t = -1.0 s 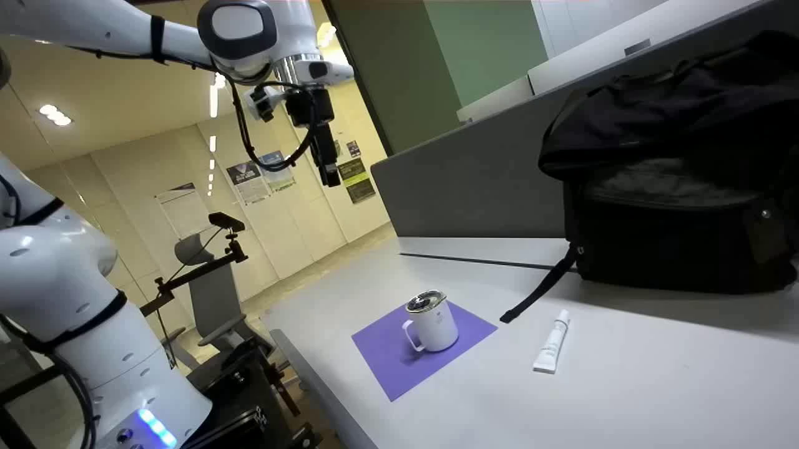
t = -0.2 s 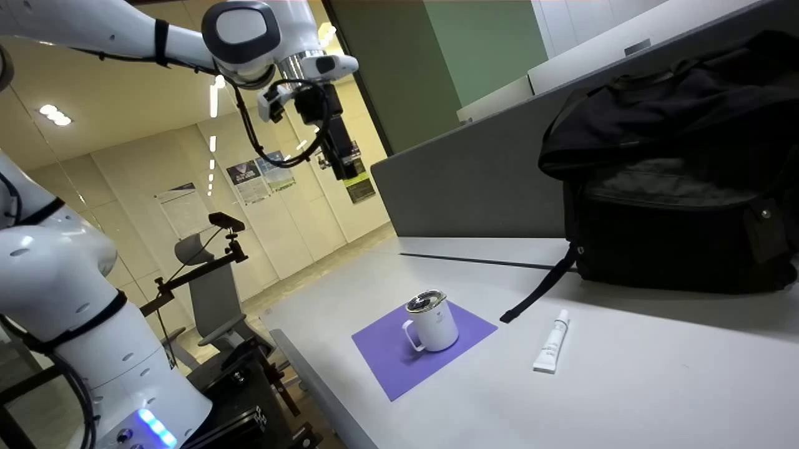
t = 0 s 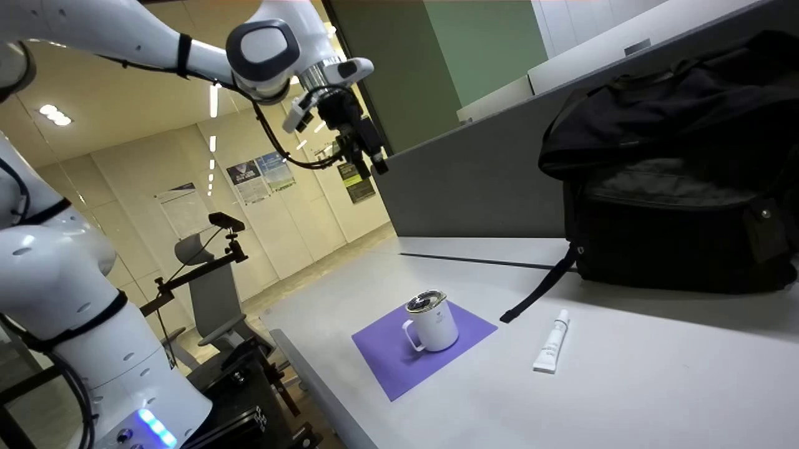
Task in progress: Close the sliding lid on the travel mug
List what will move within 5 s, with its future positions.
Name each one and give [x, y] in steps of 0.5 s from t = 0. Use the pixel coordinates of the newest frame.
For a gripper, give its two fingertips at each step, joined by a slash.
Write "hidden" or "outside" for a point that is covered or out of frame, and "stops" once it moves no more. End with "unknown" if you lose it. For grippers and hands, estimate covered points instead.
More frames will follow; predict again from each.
gripper: [384, 173]/[368, 178] [418, 223]/[396, 227] [420, 230]/[400, 234] [416, 253]/[401, 257] [443, 287]/[439, 288] [452, 295]/[452, 295] [435, 278]/[435, 278] [428, 281]/[428, 281] [430, 289]/[429, 289] [429, 296]/[429, 296] [428, 299]/[428, 299]

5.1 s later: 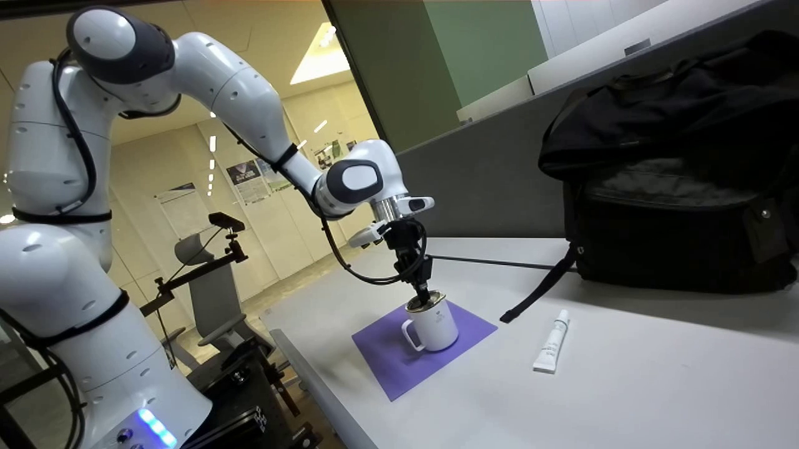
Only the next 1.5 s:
gripper: [427, 299]/[426, 299] [423, 298]/[423, 298] [428, 246]/[425, 246] [422, 207]/[407, 209]

